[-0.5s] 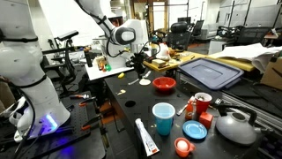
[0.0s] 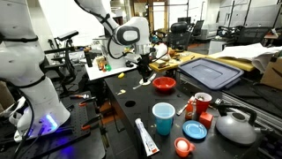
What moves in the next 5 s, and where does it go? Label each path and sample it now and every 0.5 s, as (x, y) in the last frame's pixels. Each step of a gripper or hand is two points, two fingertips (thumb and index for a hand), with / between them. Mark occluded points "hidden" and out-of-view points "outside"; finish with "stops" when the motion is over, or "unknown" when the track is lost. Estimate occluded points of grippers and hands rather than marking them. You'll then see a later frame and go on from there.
silver fork: (145, 83) (153, 83) (162, 83) (165, 89) (169, 95) (176, 96) (179, 99) (181, 101) stops
human hand: outside outside outside outside (54, 74)/(59, 78) (59, 76)/(64, 79) (61, 77)/(66, 79) (60, 78)/(66, 80) (60, 78)/(66, 80) (59, 78)/(65, 80) outside
gripper: (146, 82)/(145, 81) (153, 82)/(152, 82) (163, 83)/(162, 83) (166, 89)/(165, 89) (170, 95)/(169, 94) (173, 100)/(172, 99) (177, 101)/(176, 101) (182, 102)/(180, 102) stops

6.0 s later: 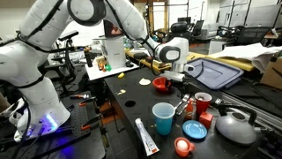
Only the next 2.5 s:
gripper: (181, 98)/(170, 94) (169, 84)/(158, 81) (159, 72)/(149, 69) (151, 64)/(142, 62) (142, 51)/(133, 50) (137, 43)/(129, 42)

